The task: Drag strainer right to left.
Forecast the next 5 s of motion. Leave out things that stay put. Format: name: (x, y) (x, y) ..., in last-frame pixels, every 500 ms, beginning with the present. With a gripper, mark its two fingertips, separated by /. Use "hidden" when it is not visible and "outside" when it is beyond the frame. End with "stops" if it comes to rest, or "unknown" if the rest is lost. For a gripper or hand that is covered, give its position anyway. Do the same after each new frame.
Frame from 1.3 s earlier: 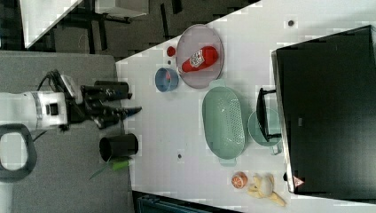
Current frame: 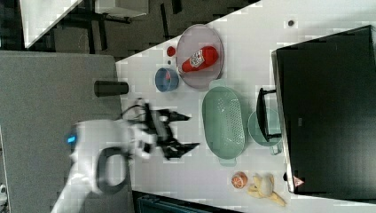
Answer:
green oval strainer: (224, 123) (224, 123) (223, 123) (218, 123) (209, 125) (197, 128) (186, 132) (176, 133) (168, 134) (164, 133) (159, 133)
black robot gripper: (191, 118)/(200, 144) (214, 118)/(219, 142) (228, 117)/(231, 141) (217, 116)/(220, 140) (205, 117)/(208, 140) (192, 120)/(194, 142) (181, 122)/(183, 144) (174, 123)/(176, 144) (169, 124)/(171, 144) (166, 127)/(168, 146) (163, 129)/(165, 148)

